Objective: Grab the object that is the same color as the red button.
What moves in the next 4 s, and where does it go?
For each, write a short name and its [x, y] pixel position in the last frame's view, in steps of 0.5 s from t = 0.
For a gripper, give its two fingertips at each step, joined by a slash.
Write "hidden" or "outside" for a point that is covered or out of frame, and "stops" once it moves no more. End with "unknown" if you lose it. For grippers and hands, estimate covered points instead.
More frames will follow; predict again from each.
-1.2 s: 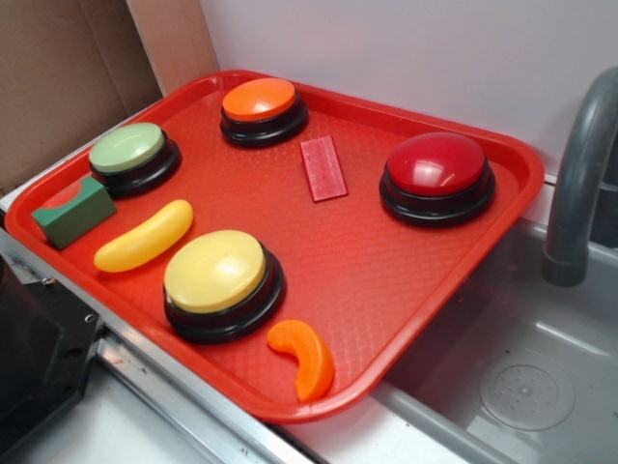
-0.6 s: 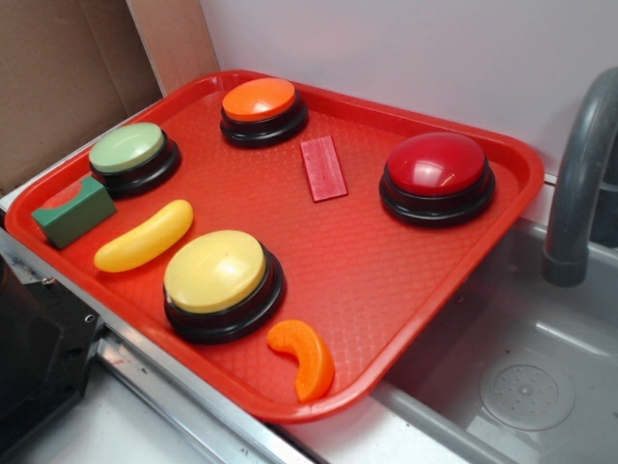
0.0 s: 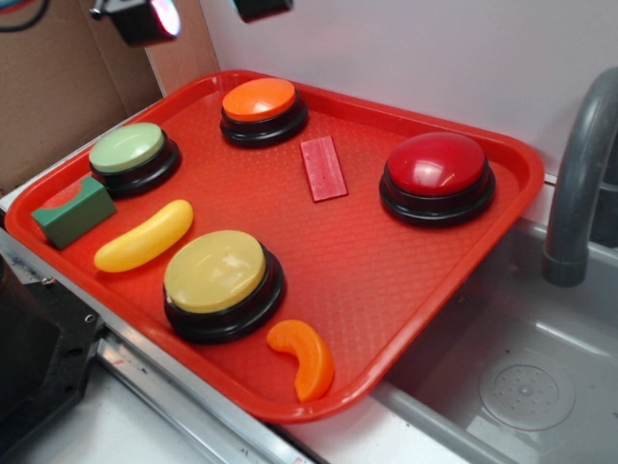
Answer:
red rectangular block: [323, 169] [323, 169] [323, 169] [323, 169] [322, 168] [315, 166] [304, 167] [276, 139] [239, 63]
robot's right gripper: [183, 39]/[272, 16] [264, 77]/[350, 60] [276, 97]/[355, 86] [284, 136]/[358, 130] [283, 157]/[354, 155] [304, 175]/[374, 171] [288, 175]/[341, 175] [290, 130]/[340, 136] [208, 15]/[250, 15]

